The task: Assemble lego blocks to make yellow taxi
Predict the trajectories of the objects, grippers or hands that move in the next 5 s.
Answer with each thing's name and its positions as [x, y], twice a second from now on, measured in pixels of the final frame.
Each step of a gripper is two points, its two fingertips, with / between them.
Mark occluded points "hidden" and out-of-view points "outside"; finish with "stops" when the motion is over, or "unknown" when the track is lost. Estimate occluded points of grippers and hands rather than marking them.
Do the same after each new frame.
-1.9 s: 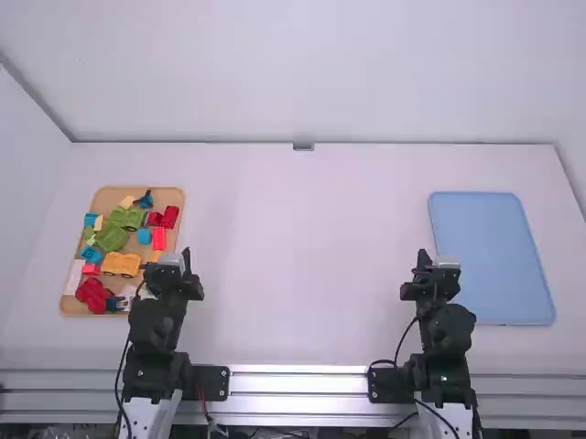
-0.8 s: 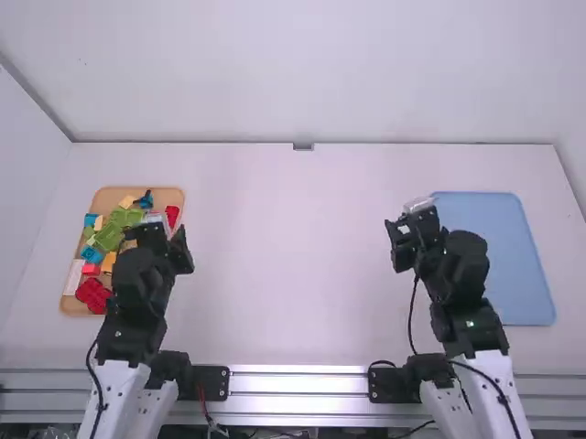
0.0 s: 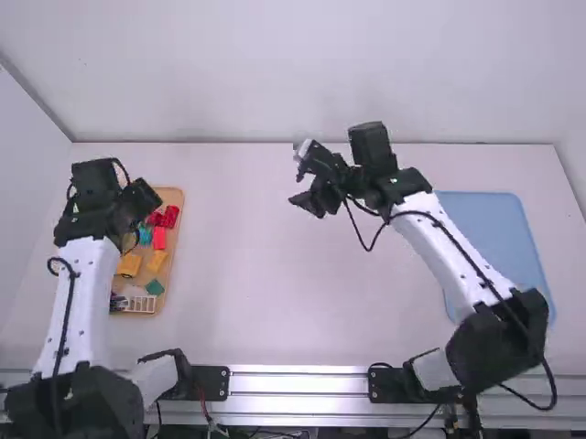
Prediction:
yellow wheeled car base: [121, 264] [121, 264] [121, 264] [121, 264] [121, 264] [121, 265] [122, 265] [135, 258] [194, 222] [253, 221] [290, 257]
robot's left gripper: [123, 215]/[150, 194] [83, 241]/[103, 202] [61, 261]/[80, 221] [99, 243]/[119, 209] [110, 273]/[126, 239] [117, 283]/[133, 250] [123, 284]/[135, 258] [124, 275]/[134, 259] [136, 230]/[154, 218] [252, 225]/[265, 239] [279, 251]/[279, 270]
robot's right gripper: [291, 199]/[305, 170] [261, 198]/[269, 163] [262, 181]/[272, 145] [251, 198]/[259, 161] [255, 199]/[264, 164] [256, 201]/[266, 166] [256, 201]/[266, 166] [257, 200]/[267, 165] [275, 187]/[288, 153] [293, 186]/[308, 152] [318, 179]/[337, 146]

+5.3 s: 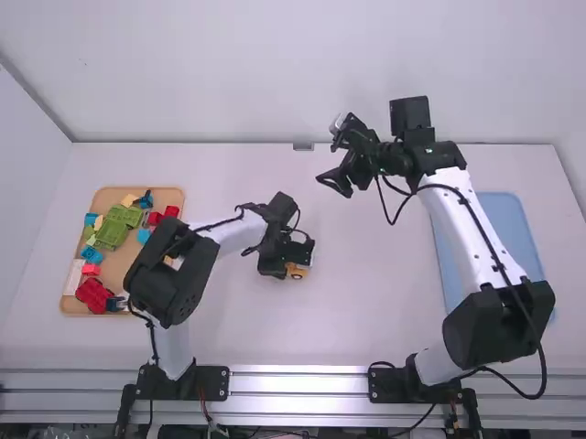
robot's left gripper: [285, 258]/[282, 276] [282, 239]/[284, 272] [248, 201]/[265, 232] [116, 217]/[156, 201] [69, 247]/[93, 211] [64, 222]/[94, 190] [69, 204]/[96, 185] [91, 217]/[104, 215] [84, 221]/[98, 218] [93, 222]/[105, 219] [92, 227]/[105, 223]
robot's right gripper: [318, 178]/[336, 144] [318, 178]/[336, 144] [308, 181]/[323, 144] [268, 186]/[278, 147] [255, 192]/[264, 152] [256, 190]/[266, 150] [257, 189]/[268, 150] stops

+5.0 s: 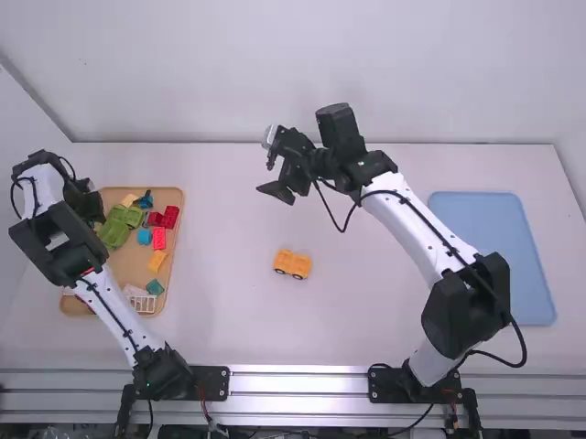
pale yellow brick: [99, 224] [99, 224] hidden hidden hidden hidden [219, 175] [269, 182] [285, 183] [299, 183] [305, 191]
robot's left gripper: [92, 227]/[105, 223] [91, 227]/[102, 222] [95, 231]/[107, 229] [100, 232]/[109, 231] [100, 229]/[107, 228] [90, 185]/[98, 184] [221, 177]/[228, 181] [263, 184]/[270, 188] [290, 189]/[296, 194] [294, 188]/[300, 193] [287, 181]/[316, 206]
robot's right gripper: [259, 187]/[271, 148] [259, 187]/[271, 148] [260, 188]/[271, 149] [260, 188]/[272, 150] [260, 188]/[271, 149] [262, 165]/[282, 131] [273, 167]/[289, 143] [286, 189]/[302, 165] [289, 190]/[302, 174] [289, 186]/[295, 179] [291, 185]/[296, 179]

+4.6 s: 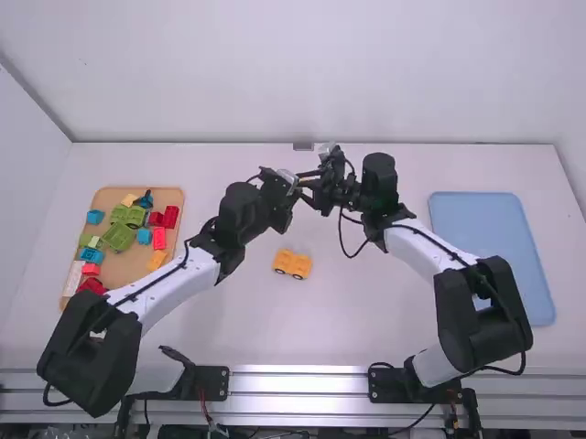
pale yellow brick: [301, 183] [305, 193] [309, 202] [301, 208] [299, 205] [299, 205] [285, 204] [322, 241] [337, 267] stops
robot's left gripper: [293, 188]/[299, 192] [289, 186]/[317, 211] [286, 188]/[294, 223] [296, 197]/[296, 227] [298, 203]/[300, 218] [301, 207]/[302, 217] [280, 210]/[287, 216] [312, 237]/[316, 247] [333, 263]/[333, 273] [329, 264]/[329, 275] [323, 245]/[327, 278]
robot's right gripper: [290, 184]/[295, 179] [291, 187]/[295, 180] [306, 202]/[305, 193] [299, 210]/[298, 200] [296, 209]/[295, 199] [298, 209]/[297, 195] [322, 190]/[344, 172] [371, 187]/[418, 185] [394, 205]/[443, 212] [388, 200]/[436, 206] [367, 204]/[413, 195]

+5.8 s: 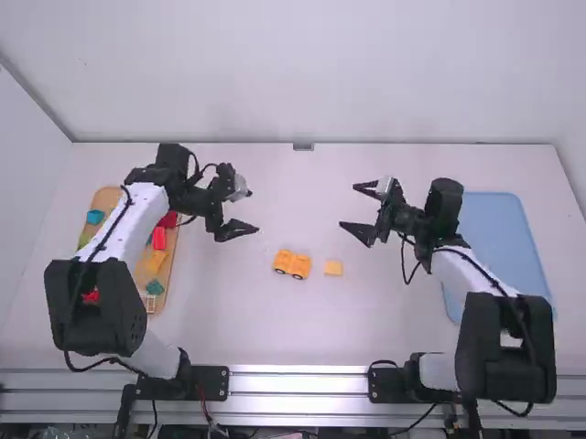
yellow wheeled car base: [292, 264] [292, 264] [292, 264] [292, 264] [292, 264] [292, 264] [294, 264] [298, 263] [306, 261] stops
pale yellow brick: [333, 268] [333, 268] [333, 268] [333, 268] [332, 265] [331, 257] [327, 252] [321, 251] [312, 252] stops
robot's left gripper: [253, 195]/[257, 230] [247, 192]/[255, 224] [257, 207]/[262, 242] [257, 205]/[264, 239] [257, 205]/[264, 239] [267, 233]/[270, 267] [296, 250]/[291, 282] [292, 254]/[290, 273] [302, 250]/[304, 269] stops
robot's right gripper: [340, 222]/[354, 187] [341, 264]/[351, 236] [333, 276]/[340, 241] [333, 273]/[338, 249] [330, 270]/[332, 259] [331, 267]/[332, 259] [324, 259]/[325, 250] [322, 256]/[324, 247] [309, 258]/[311, 249] [316, 255]/[318, 247] [314, 258]/[315, 249]

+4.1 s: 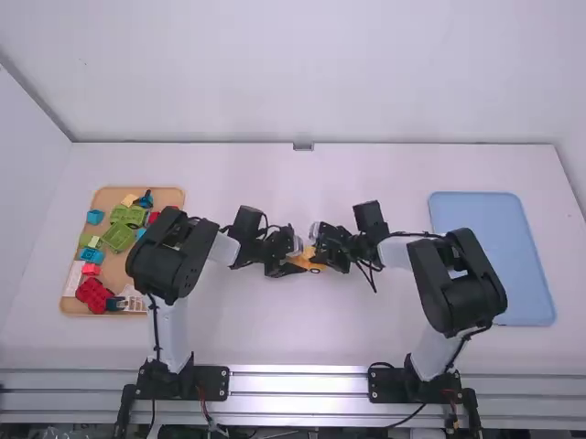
robot's right gripper: [311, 257]/[312, 248] [314, 257]/[316, 249] [314, 258]/[315, 249] [311, 253]/[312, 244] [312, 256]/[314, 247] [312, 259]/[313, 250] [311, 258]/[312, 249] [311, 260]/[313, 246] [314, 256]/[315, 247] [311, 258]/[313, 246] [321, 247]/[322, 236]

